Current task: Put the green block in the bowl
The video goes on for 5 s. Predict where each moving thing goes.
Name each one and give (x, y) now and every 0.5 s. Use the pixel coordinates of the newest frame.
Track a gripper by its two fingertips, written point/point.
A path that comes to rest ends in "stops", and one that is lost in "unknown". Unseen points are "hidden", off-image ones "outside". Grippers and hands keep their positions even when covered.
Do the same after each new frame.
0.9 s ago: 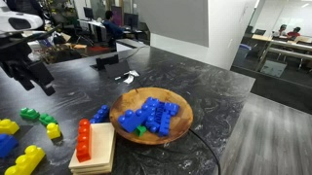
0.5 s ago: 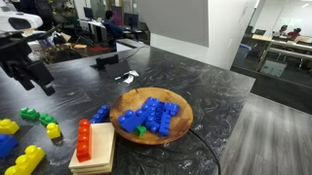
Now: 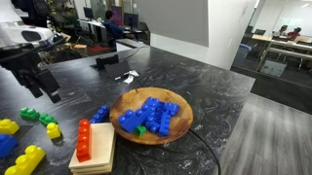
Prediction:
gripper: (58, 101)/(40, 96) (60, 96)/(41, 95) (58, 98)/(38, 97) (54, 101)/(32, 100) (53, 101)/(31, 98) (53, 103)/(30, 101) (43, 115)/(27, 107) (42, 115)/(29, 106) (42, 115)/(40, 102) (36, 125)/(44, 111) (36, 127)/(49, 112)

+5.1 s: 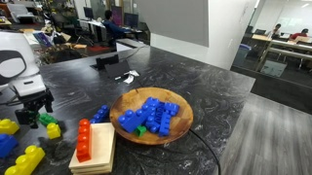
green block: (48, 120) (48, 121) (46, 121) (49, 114) (63, 102) (90, 99) (113, 102) (124, 106) (127, 109) (130, 113) (131, 114)
gripper: (36, 127)/(49, 113) (40, 127)/(50, 117) (43, 124)/(48, 119) (45, 116)/(49, 111) (59, 105)/(62, 100) (89, 100)/(91, 96) (113, 105)/(114, 100) (130, 105)/(129, 101) (129, 103)/(128, 95) (130, 103)/(128, 95) (123, 102)/(119, 92)

